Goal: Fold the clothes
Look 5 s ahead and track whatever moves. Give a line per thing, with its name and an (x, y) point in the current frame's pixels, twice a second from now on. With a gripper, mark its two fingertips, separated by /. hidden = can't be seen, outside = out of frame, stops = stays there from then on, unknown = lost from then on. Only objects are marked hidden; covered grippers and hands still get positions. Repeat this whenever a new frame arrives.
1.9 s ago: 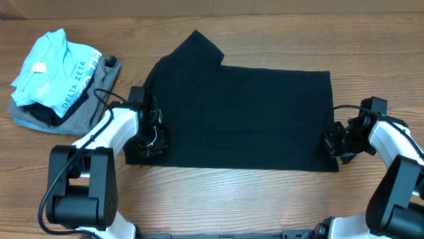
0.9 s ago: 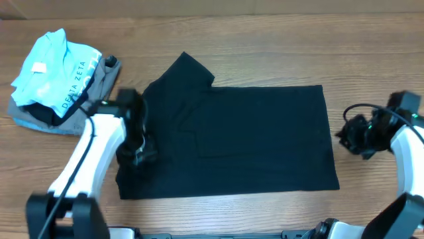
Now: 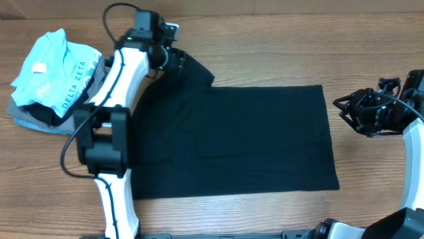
black t-shirt: (223, 137) (223, 137) (223, 137) (223, 137) (223, 137) (223, 137) (223, 137) (223, 137) (223, 137) (224, 138) (225, 145)
robot's left gripper: (169, 60)/(187, 63) (185, 61)/(204, 69) (180, 50)/(201, 57) (179, 55)/(197, 59) (188, 61)/(188, 61) (182, 55)/(182, 55) (181, 59)/(181, 59) (180, 66)/(181, 66) (180, 69)/(180, 69) (175, 71)/(176, 71) (167, 98)/(167, 98)
robot's right gripper: (334, 105)/(340, 115) (336, 108)/(343, 118) (337, 110)/(345, 120) (337, 112)/(344, 122) (347, 97)/(355, 106) (342, 69)/(355, 78) (321, 82)/(333, 90) (314, 86)/(322, 90) (318, 90)/(318, 90) (327, 86)/(327, 87) (332, 103)/(332, 103)

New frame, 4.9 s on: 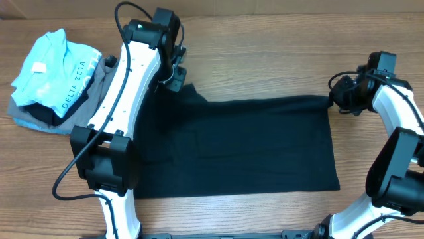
black t-shirt: (225, 144) (226, 151) (226, 156) (227, 158) stops
robot's left gripper: (169, 93)/(169, 93) (165, 112)/(165, 112) (163, 135)/(164, 135) (160, 148)/(160, 148) (152, 154)/(162, 155) (159, 143)/(168, 143) (145, 128)/(161, 126) (147, 138)/(163, 135) (151, 124)/(167, 121) (159, 133)/(159, 133) (129, 152)/(136, 150)
robot's right gripper: (333, 100)/(333, 100) (328, 119)/(328, 119) (331, 134)/(331, 134) (335, 143)/(335, 143) (332, 143)/(344, 152) (325, 133)/(335, 142) (324, 109)/(336, 120) (301, 117)/(315, 126) (305, 140)/(309, 143) (307, 149)/(308, 151) (307, 150)/(308, 151)

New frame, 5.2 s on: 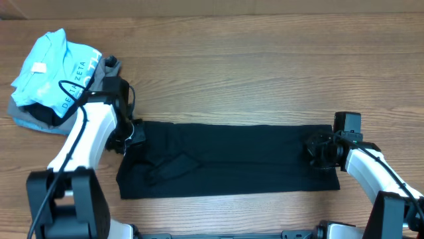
robot's left gripper: (131, 149)/(140, 146) (172, 136)/(191, 140) (186, 159)/(190, 160) (191, 172)/(193, 172) (187, 176)/(191, 177) (191, 175)/(202, 180) (193, 175)/(201, 181) (194, 179)/(199, 182) (194, 177)/(204, 184) (199, 183)/(199, 183) (191, 173)/(202, 180)

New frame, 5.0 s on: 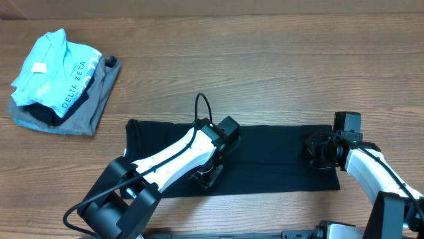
robot's left gripper: (190, 174)/(202, 181) (192, 175)/(200, 180) (196, 181)/(198, 182) (200, 175)/(200, 175) (206, 177)/(211, 180) (203, 174)/(216, 181) (203, 178)/(207, 181) (215, 175)/(215, 175) (198, 174)/(212, 181) (201, 183)/(201, 183) (209, 174)/(211, 175)

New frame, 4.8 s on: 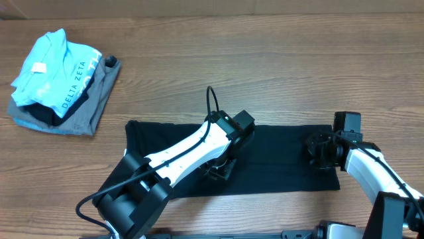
robot's left gripper: (209, 174)/(210, 174) (206, 171)/(221, 177) (168, 161)/(188, 164) (127, 149)/(145, 140) (133, 133)/(139, 130) (138, 141)/(138, 141) (115, 149)/(125, 140) (117, 133)/(126, 125) (116, 121)/(128, 113) (126, 123)/(135, 121) (125, 127)/(127, 126)

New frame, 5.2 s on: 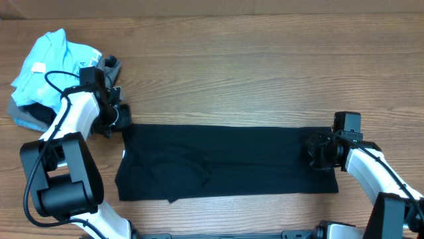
black t-shirt: (225, 162) (225, 163) (225, 164) (224, 165) (224, 165) (224, 137) stops
robot's left gripper: (124, 128)/(125, 128) (102, 138)/(109, 135) (113, 128)/(121, 125) (142, 131)/(150, 129) (153, 141)/(158, 140) (146, 121)/(155, 118) (152, 119)/(163, 115) (163, 147)/(168, 147) (168, 127)/(175, 126) (198, 139)/(203, 140) (173, 130)/(185, 129)
robot's right gripper: (305, 150)/(309, 155) (305, 150)/(308, 155) (304, 151)/(309, 157) (315, 126)/(322, 132) (308, 153)/(308, 153) (301, 108)/(301, 110) (299, 104)/(303, 109) (303, 121)/(308, 126) (305, 122)/(311, 127) (308, 116)/(320, 127) (310, 113)/(324, 124)

